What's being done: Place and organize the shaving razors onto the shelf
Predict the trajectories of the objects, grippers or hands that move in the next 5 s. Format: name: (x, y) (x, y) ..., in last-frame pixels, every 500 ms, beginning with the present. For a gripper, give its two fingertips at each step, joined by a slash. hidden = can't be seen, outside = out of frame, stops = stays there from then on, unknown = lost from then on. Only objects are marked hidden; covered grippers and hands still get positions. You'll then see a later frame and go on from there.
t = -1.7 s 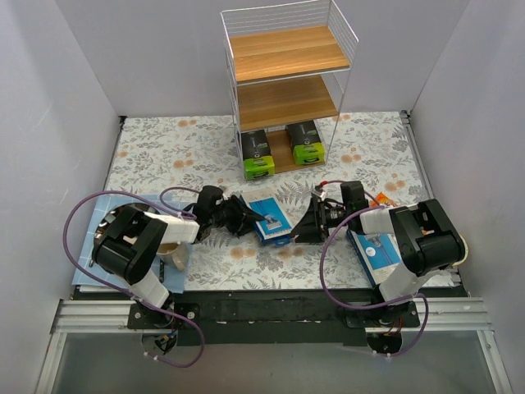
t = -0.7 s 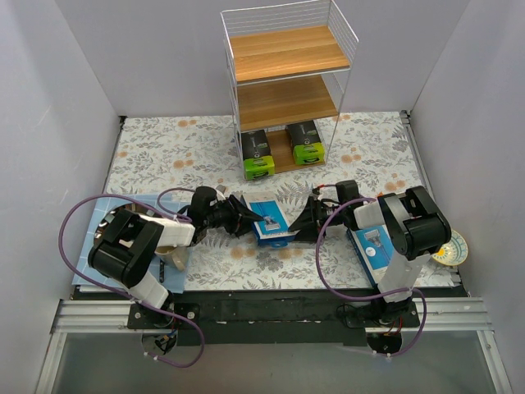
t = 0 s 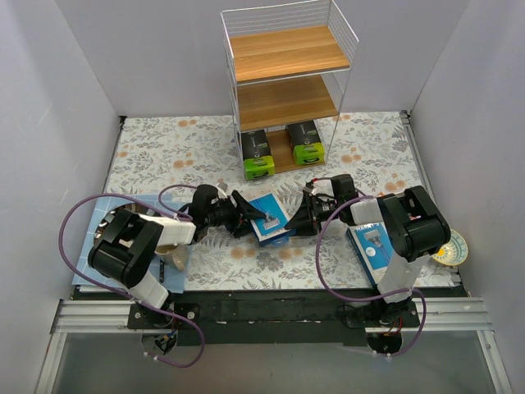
blue razor box: (268, 217) (293, 172) (307, 132) (315, 108) (314, 104) (314, 105) (316, 107) (320, 110) (319, 109) stops
robot's left gripper: (259, 227)/(265, 215) (243, 197)/(254, 194) (237, 197)/(247, 198) (231, 199)/(243, 200) (230, 200)/(242, 200) (229, 202)/(241, 202) (225, 203)/(237, 202) (219, 204)/(233, 203) (230, 195)/(231, 196) (300, 152)/(301, 153) (296, 126)/(297, 127)
robot's right gripper: (285, 227)/(287, 233) (315, 190)/(316, 194) (334, 142)/(334, 146) (334, 122)/(334, 126) (334, 118)/(336, 126) (336, 121)/(337, 128) (338, 117)/(339, 123) (345, 120)/(346, 127) (342, 118)/(343, 125) stops

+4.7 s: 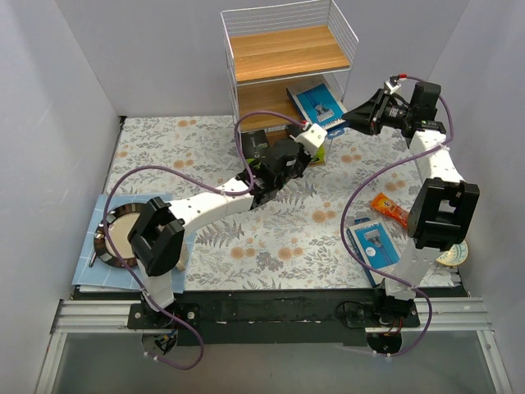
robot's left gripper: (304, 149)/(305, 150) (297, 115)/(298, 116) (292, 119)/(294, 119) (293, 122)/(295, 122) (299, 126)/(300, 126) (299, 124)/(300, 124) (297, 123)/(298, 124) (286, 123)/(287, 124) (275, 122)/(276, 123) (283, 125)/(284, 126) (292, 128)/(293, 129)
robot's right gripper: (343, 116)/(344, 122) (342, 116)/(344, 123) (342, 116)/(343, 123) (342, 116)/(344, 123) (338, 116)/(340, 126) (333, 121)/(336, 132) (323, 121)/(326, 132) (312, 126)/(315, 136) (312, 127)/(314, 133) (312, 127)/(313, 134) (310, 117)/(310, 125)

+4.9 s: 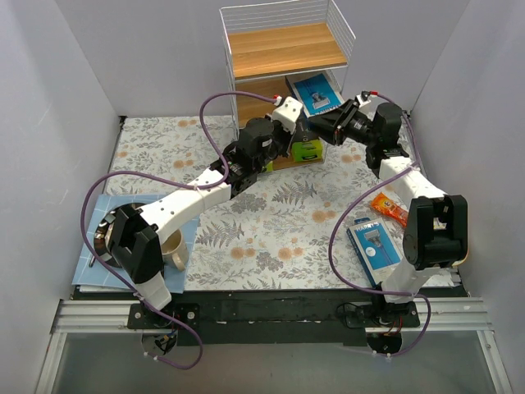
robot's left gripper: (292, 129)/(293, 129) (294, 130)/(296, 131) (291, 125)/(292, 126) (278, 112)/(279, 113) (278, 106)/(279, 106) (284, 99)/(286, 99) (293, 98)/(294, 98) (291, 97)/(293, 97) (290, 111)/(292, 112) (288, 124)/(293, 125) (287, 166)/(305, 193)
robot's right gripper: (309, 119)/(309, 126) (311, 117)/(311, 126) (297, 115)/(298, 133) (300, 127)/(303, 142) (314, 150)/(314, 150) (317, 144)/(317, 145) (316, 137)/(316, 138) (320, 126)/(321, 127) (319, 118)/(320, 120) (321, 118)/(322, 123) (351, 172)/(372, 166)

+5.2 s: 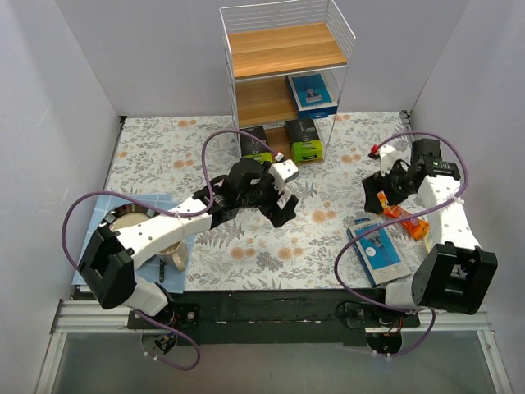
blue razor box: (378, 252) (378, 252) (332, 253) (296, 247) (297, 247) (294, 246) (290, 243) (285, 235) (286, 235) (289, 234) (290, 225)
robot's left gripper: (279, 191)/(296, 215) (273, 204)/(291, 226) (248, 187)/(270, 207) (220, 164)/(249, 176) (255, 208)/(272, 219) (265, 223)/(281, 233) (256, 238)/(272, 246) (241, 248)/(257, 248) (252, 257)/(264, 255) (267, 259)/(271, 259) (273, 248)/(273, 248)
robot's right gripper: (365, 209)/(385, 197) (374, 245)/(387, 238) (323, 242)/(324, 234) (299, 232)/(296, 210) (291, 226)/(302, 219) (304, 258)/(314, 258) (300, 256)/(317, 260) (300, 231)/(317, 235) (300, 232)/(318, 236) (302, 229)/(320, 234) (311, 221)/(328, 228)

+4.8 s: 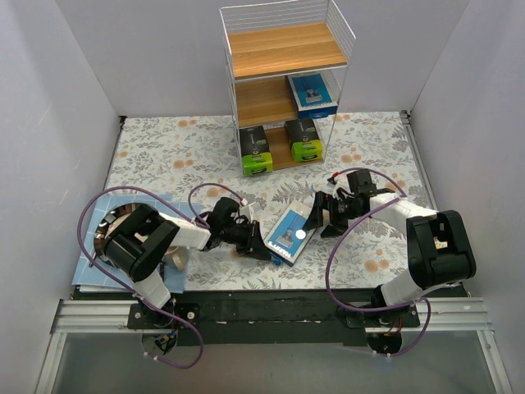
blue razor box: (292, 233) (287, 216) (282, 186) (272, 136) (268, 110) (269, 115) (266, 113) (263, 106) (259, 104) stops
robot's left gripper: (270, 258)/(271, 257) (273, 232)/(274, 232) (275, 200)/(276, 201) (274, 156)/(275, 157) (273, 135)/(274, 137) (275, 140)/(276, 142) (276, 141)/(277, 143) (267, 129)/(268, 130) (261, 130)/(262, 130) (254, 130)/(255, 130) (247, 136)/(258, 134)
robot's right gripper: (303, 229)/(320, 235) (325, 210)/(343, 216) (337, 211)/(356, 216) (339, 212)/(359, 216) (339, 212)/(359, 215) (339, 211)/(359, 215) (338, 212)/(358, 217) (335, 214)/(353, 221) (333, 202)/(350, 211) stops

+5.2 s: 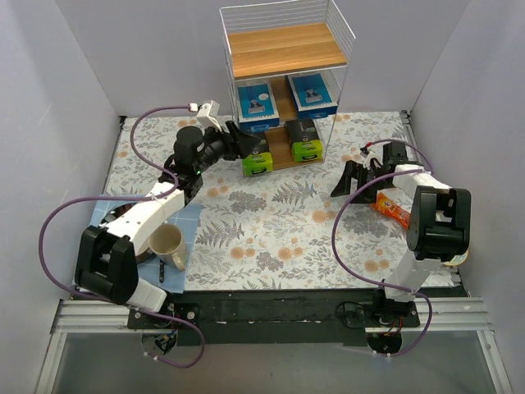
orange razor pack: (397, 214) (397, 214) (398, 215) (400, 215) (400, 214) (374, 146) (337, 82) (301, 49) (290, 42) (285, 48) (285, 48)
robot's left gripper: (247, 139)/(259, 139) (244, 175)/(259, 182) (231, 179)/(248, 188) (229, 186)/(246, 195) (224, 187)/(241, 198) (222, 180)/(239, 191) (215, 179)/(233, 189) (198, 183)/(216, 189) (189, 193)/(207, 197) (189, 193)/(206, 197) (185, 194)/(202, 196)
robot's right gripper: (332, 195)/(349, 201) (365, 188)/(384, 182) (381, 220)/(398, 208) (398, 221)/(414, 210) (396, 219)/(403, 213) (364, 134)/(370, 126) (326, 86)/(333, 80) (287, 44)/(293, 41) (281, 41)/(292, 38) (277, 41)/(292, 37) (269, 44)/(282, 41)

